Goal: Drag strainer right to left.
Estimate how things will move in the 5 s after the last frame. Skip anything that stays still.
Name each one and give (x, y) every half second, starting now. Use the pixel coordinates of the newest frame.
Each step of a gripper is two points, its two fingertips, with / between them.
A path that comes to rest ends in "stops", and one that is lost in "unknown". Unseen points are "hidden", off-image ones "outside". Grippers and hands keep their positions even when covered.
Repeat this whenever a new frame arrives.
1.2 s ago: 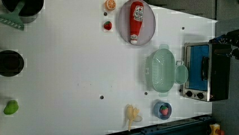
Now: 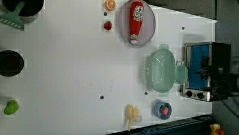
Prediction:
green oval strainer: (161, 70) (161, 70) (161, 70) (161, 70) (158, 70) (148, 71) (136, 72) (126, 72) (117, 71) (106, 72) (98, 73)
black robot gripper: (195, 73)/(202, 89) (180, 71)/(185, 87) (166, 69)/(168, 85) (153, 69)/(153, 82) (150, 71)/(150, 76) (140, 72)/(140, 76) (127, 73)/(127, 77) (117, 74)/(117, 77) (108, 71)/(108, 75) (95, 74)/(95, 78) (86, 72)/(88, 83)

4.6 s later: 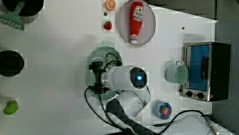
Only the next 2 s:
green oval strainer: (105, 73) (98, 73) (91, 73) stops
black robot gripper: (94, 75)/(94, 79) (85, 71)/(87, 83) (82, 66)/(87, 86) (145, 53)/(152, 74) (188, 44)/(197, 66)

